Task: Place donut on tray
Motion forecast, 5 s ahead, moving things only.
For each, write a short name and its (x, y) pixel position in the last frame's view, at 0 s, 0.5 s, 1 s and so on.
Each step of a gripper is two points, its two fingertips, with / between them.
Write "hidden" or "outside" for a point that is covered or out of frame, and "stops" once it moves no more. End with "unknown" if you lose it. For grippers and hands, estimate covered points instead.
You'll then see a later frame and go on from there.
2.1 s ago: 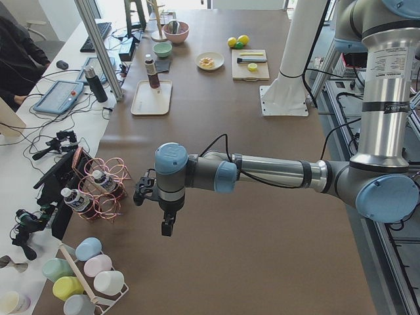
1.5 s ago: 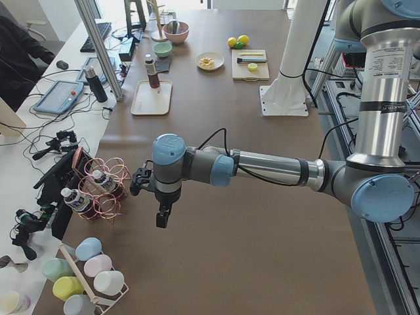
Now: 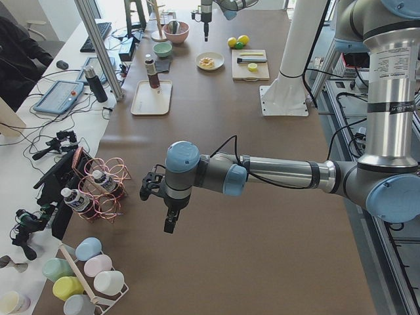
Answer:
cream plate: (210, 61) (210, 61) (210, 61) (210, 60) (209, 58) (208, 56) (202, 57) (196, 62) (199, 76) (202, 84) (202, 85)
golden twisted donut: (207, 62) (207, 62) (207, 62) (206, 62) (206, 61) (205, 59) (199, 59) (193, 65) (195, 79) (197, 87) (197, 88)
robot's left gripper: (170, 230)/(177, 207) (170, 230)/(177, 207) (170, 230)/(177, 207) (169, 230)/(177, 207) (169, 229)/(176, 206) (168, 228)/(175, 205) (165, 226)/(173, 203) (161, 222)/(170, 199) (162, 206)/(170, 184) (165, 180)/(170, 159) (175, 142)/(176, 123)
robot's right gripper: (206, 42)/(206, 38) (208, 52)/(208, 47) (210, 56)/(210, 51) (211, 58)/(211, 54) (211, 57)/(211, 57) (210, 52)/(210, 52) (202, 47)/(202, 47) (198, 54)/(198, 54) (203, 68)/(203, 68) (205, 77)/(206, 77) (205, 77)/(205, 77)

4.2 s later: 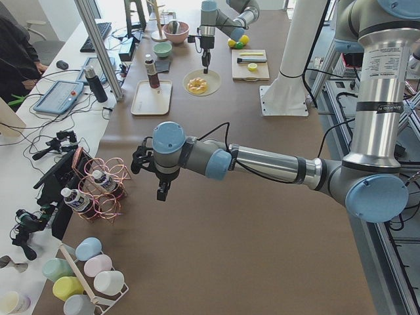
cream plate: (201, 83) (202, 85) (201, 84) (199, 83) (198, 81) (198, 81) (198, 80) (198, 79) (198, 79) (197, 78) (192, 93)
golden twisted donut: (198, 86) (197, 88) (196, 87) (195, 86) (193, 84) (193, 84) (193, 83) (193, 83) (193, 83) (192, 82) (188, 98)
robot's left gripper: (163, 196)/(170, 174) (170, 163)/(173, 143) (179, 130)/(180, 111) (190, 108)/(190, 91) (194, 102)/(195, 91) (195, 99)/(195, 91) (196, 96)/(196, 94) (197, 96)/(197, 95) (197, 92)/(197, 92) (197, 93)/(197, 92) (196, 100)/(196, 100)
robot's right gripper: (205, 74)/(205, 74) (205, 77)/(205, 77) (204, 77)/(204, 76) (202, 75)/(202, 75) (201, 74)/(201, 74) (200, 74)/(201, 74) (201, 74)/(201, 73) (200, 73)/(200, 73) (198, 72)/(200, 71) (193, 64)/(197, 63) (189, 58)/(194, 57)

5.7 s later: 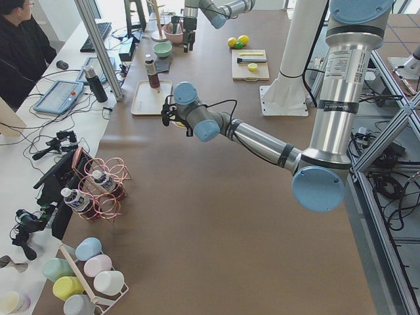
cream plate: (186, 115) (185, 121) (180, 116) (174, 106) (167, 98) (160, 95) (153, 92) (152, 93) (151, 95) stops
golden twisted donut: (183, 119) (182, 126) (177, 121) (171, 110) (165, 102) (158, 99) (153, 96) (152, 97) (151, 98) stops
robot's left gripper: (190, 129)/(190, 129) (191, 138)/(191, 137) (186, 138)/(186, 137) (178, 122)/(178, 121) (172, 108)/(172, 107) (166, 104)/(166, 104) (162, 103)/(161, 103) (157, 106)/(156, 105) (159, 105)/(159, 105) (162, 106)/(162, 105) (164, 108)/(159, 100)
robot's right gripper: (186, 54)/(190, 52) (184, 40)/(186, 38) (192, 29)/(193, 26) (200, 22)/(200, 18) (204, 19)/(203, 15) (207, 16)/(206, 10) (209, 14)/(208, 9) stops

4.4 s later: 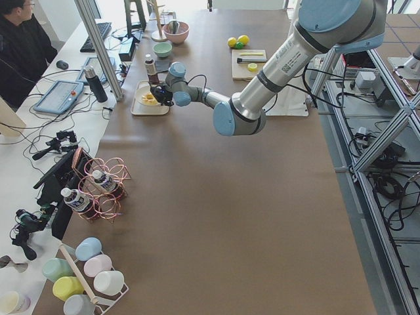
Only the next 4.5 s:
robot's left gripper: (162, 105)/(161, 105) (164, 109)/(160, 101) (163, 104)/(155, 92) (165, 108)/(158, 95) (170, 120)/(165, 106) (168, 157)/(168, 141) (163, 198)/(168, 178) (165, 219)/(171, 196) (170, 235)/(176, 210) (172, 246)/(179, 221)
robot's right gripper: (210, 13)/(209, 8) (210, 13)/(210, 8) (210, 13)/(209, 8) (209, 13)/(208, 8) (209, 13)/(208, 8) (209, 13)/(208, 8) (204, 11)/(204, 6) (199, 9)/(198, 4) stops

